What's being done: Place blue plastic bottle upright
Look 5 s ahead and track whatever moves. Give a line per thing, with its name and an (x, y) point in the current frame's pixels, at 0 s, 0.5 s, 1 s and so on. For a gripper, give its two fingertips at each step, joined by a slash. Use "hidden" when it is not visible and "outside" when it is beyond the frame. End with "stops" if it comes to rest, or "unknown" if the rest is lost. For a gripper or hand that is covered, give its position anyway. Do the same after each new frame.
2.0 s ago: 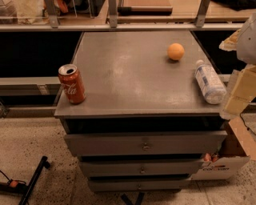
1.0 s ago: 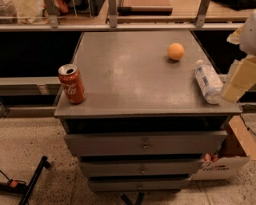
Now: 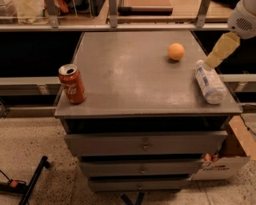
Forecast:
robot gripper with yellow fingers: (206, 69)/(245, 34) (199, 69)/(243, 42) (194, 71)/(240, 51) (187, 71)/(237, 52) (181, 70)/(234, 54) (180, 74)/(233, 61) (178, 75)/(231, 63) (180, 74)/(228, 66) (181, 74)/(224, 68) (191, 72)/(213, 69) (190, 70)/(211, 67)

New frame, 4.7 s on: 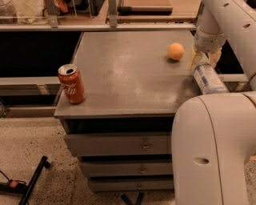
clear plastic bottle with blue label: (209, 80) (208, 78) (206, 73) (205, 68) (207, 65) (203, 62) (203, 59) (203, 55) (199, 52) (199, 51) (196, 50)
robot gripper with yellow fingers: (191, 71)/(212, 68) (190, 69)/(211, 66) (188, 63)/(209, 60) (187, 56)/(207, 54) (189, 49)/(207, 49) (187, 46)/(204, 47) (188, 42)/(203, 44) (192, 37)/(202, 39) (190, 36)/(198, 34) (191, 35)/(198, 32) (192, 36)/(198, 31)

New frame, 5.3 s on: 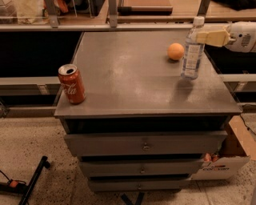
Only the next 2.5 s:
robot gripper with yellow fingers: (192, 38)/(197, 31) (191, 38)/(196, 32) (192, 40)/(196, 33) (193, 41)/(197, 34) (194, 43)/(198, 35) (198, 51)/(200, 31)

